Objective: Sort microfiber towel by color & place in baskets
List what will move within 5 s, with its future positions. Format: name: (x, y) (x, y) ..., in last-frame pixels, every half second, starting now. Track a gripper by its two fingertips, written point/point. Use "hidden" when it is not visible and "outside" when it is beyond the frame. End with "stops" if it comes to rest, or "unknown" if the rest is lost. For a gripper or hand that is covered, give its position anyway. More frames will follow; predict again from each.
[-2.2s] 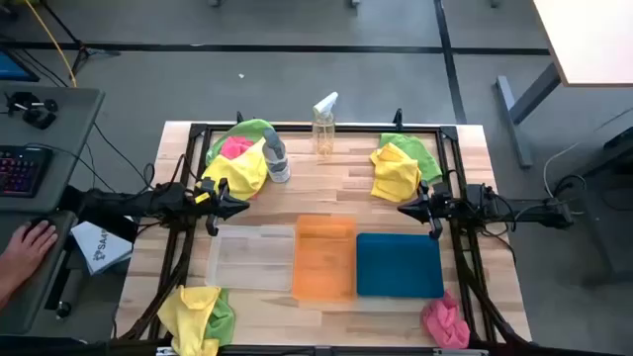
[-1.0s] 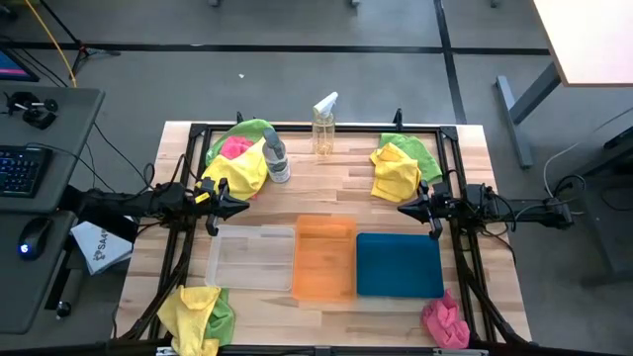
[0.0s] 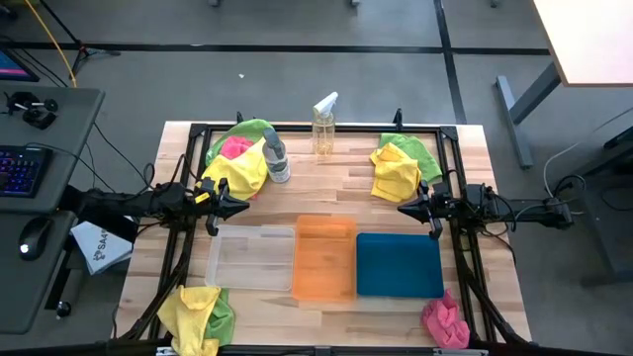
pink microfiber towel: (445, 322) (445, 322) (445, 322) (445, 322) (445, 322) (445, 322) (445, 322) (446, 323) (424, 305) (382, 270) (356, 249)
robot's right gripper: (397, 209)/(397, 209) (397, 209)/(397, 209) (397, 209)/(397, 209) (432, 161)/(432, 161) (400, 213)/(400, 213) (442, 296)/(452, 288) (447, 326)/(460, 318) (444, 328)/(455, 318) (450, 333)/(451, 332) (411, 283)/(411, 283) (360, 233)/(360, 233)

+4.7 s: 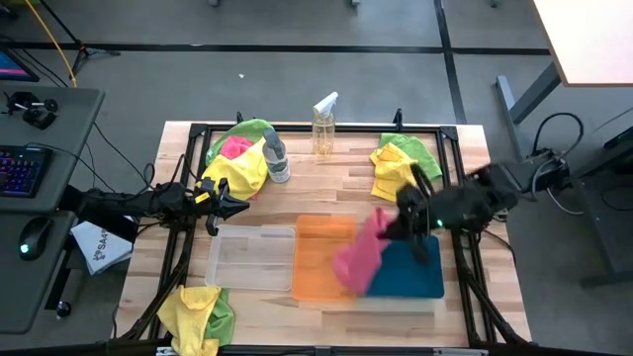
pink microfiber towel: (362, 253) (350, 246) (320, 253) (323, 257) (326, 261) stops
yellow microfiber towel: (395, 173) (395, 173) (395, 173) (395, 173) (395, 173) (395, 173) (395, 174) (396, 191) (399, 236) (396, 263) (402, 276)
robot's right gripper: (378, 235)/(378, 235) (352, 240)/(352, 240) (331, 252)/(331, 252) (335, 254)/(335, 247) (363, 219)/(367, 203) (400, 175)/(411, 165) (397, 173)/(407, 161) (400, 183)/(401, 183) (412, 231)/(412, 231) (402, 265)/(402, 265) (411, 285)/(411, 285)

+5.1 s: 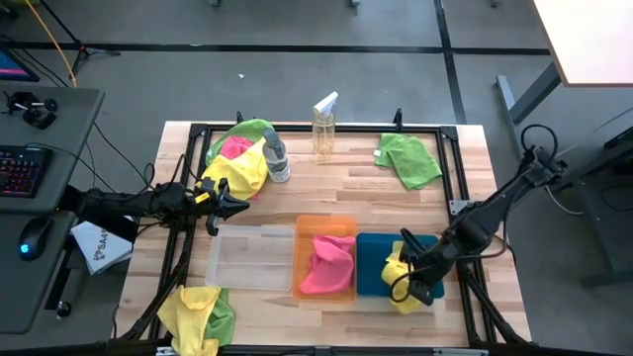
yellow microfiber towel: (404, 278) (399, 267) stops
yellow microfiber towel: (237, 173) (237, 173) (237, 173) (237, 173) (237, 173) (237, 173) (237, 173) (237, 173) (242, 175) (260, 179) (306, 198)
robot's left gripper: (249, 206)/(249, 206) (249, 206)/(249, 206) (249, 206)/(249, 206) (249, 206)/(249, 206) (228, 167)/(228, 167) (241, 176)/(242, 179) (241, 191)/(247, 203) (247, 175)/(258, 184) (249, 180)/(259, 187) (264, 177)/(264, 177) (304, 195)/(304, 195)
robot's right gripper: (409, 291)/(409, 291) (393, 252)/(393, 252) (389, 264)/(392, 263) (383, 252)/(390, 239) (364, 202)/(373, 189) (366, 190)/(377, 179) (369, 187)/(381, 176) (369, 187)/(381, 176) (371, 189)/(382, 178) (367, 193)/(377, 180) (355, 201)/(357, 186)

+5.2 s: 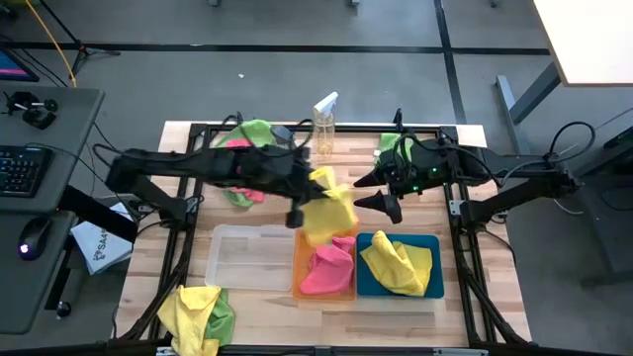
yellow microfiber towel: (327, 208) (342, 203) (349, 208) (379, 234) (404, 263) (401, 269) (398, 270) stops
robot's left gripper: (330, 194)/(330, 194) (342, 185)/(342, 185) (346, 178)/(346, 180) (302, 166)/(305, 180) (306, 175)/(307, 188) (300, 167)/(301, 180) (299, 167)/(301, 181) (298, 168)/(300, 181) (297, 162)/(300, 175) (293, 156)/(297, 169) (251, 185)/(259, 192)
robot's right gripper: (355, 204)/(355, 188) (352, 197)/(354, 177) (342, 203)/(342, 201) (393, 219)/(393, 219) (394, 259)/(394, 259) (388, 267)/(388, 266) (393, 273)/(398, 261) (389, 258)/(392, 252) (387, 269)/(387, 269) (385, 261)/(385, 261) (377, 224)/(379, 218)

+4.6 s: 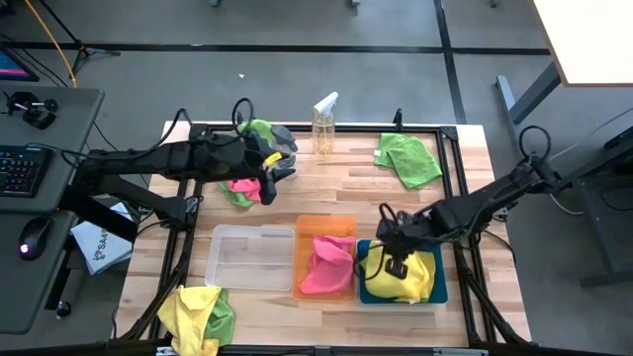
pink microfiber towel: (244, 170) (244, 170) (245, 171) (247, 175) (258, 179) (298, 201) (324, 233) (329, 257) (327, 263) stops
robot's left gripper: (290, 156)/(295, 169) (248, 191)/(256, 197) (252, 174)/(258, 182) (255, 178)/(259, 183) (256, 169)/(256, 169) (286, 188)/(286, 188) (314, 215)/(314, 215) (332, 242)/(332, 242) (314, 250)/(314, 250) (322, 250)/(322, 253) (312, 224)/(312, 238)
robot's right gripper: (383, 252)/(383, 252) (377, 223)/(381, 214) (379, 215)/(387, 203) (378, 215)/(386, 203) (377, 212)/(385, 200) (376, 206)/(385, 193) (379, 205)/(386, 191) (389, 195)/(398, 182) (380, 198)/(389, 188) (376, 191)/(386, 183) (379, 181)/(387, 171)

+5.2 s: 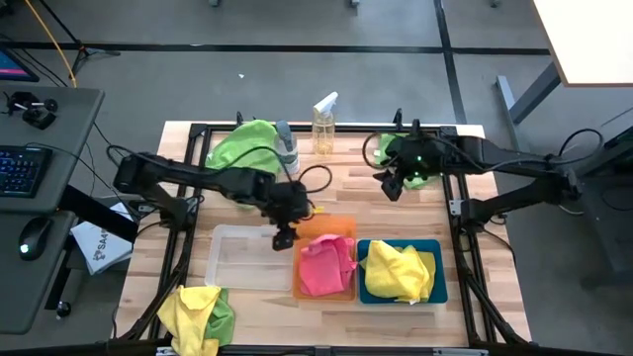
yellow microfiber towel: (190, 319) (190, 319) (192, 322) (194, 326) (197, 330) (269, 282) (364, 249) (394, 270) (413, 249) (409, 257) (405, 265)
robot's left gripper: (297, 225)/(297, 239) (227, 285)/(224, 300) (196, 310)/(192, 325) (199, 295)/(196, 309) (198, 316)/(198, 316) (272, 255)/(272, 255) (365, 237)/(365, 237) (426, 242)/(426, 242) (424, 240)/(424, 240) (423, 259)/(423, 259) (406, 258)/(406, 258)
robot's right gripper: (374, 177)/(381, 166) (367, 186)/(370, 174) (360, 206)/(366, 197) (353, 228)/(359, 217) (357, 237)/(360, 227) (360, 228)/(358, 217) (386, 181)/(384, 168) (400, 166)/(400, 154) (402, 174)/(401, 162) stops

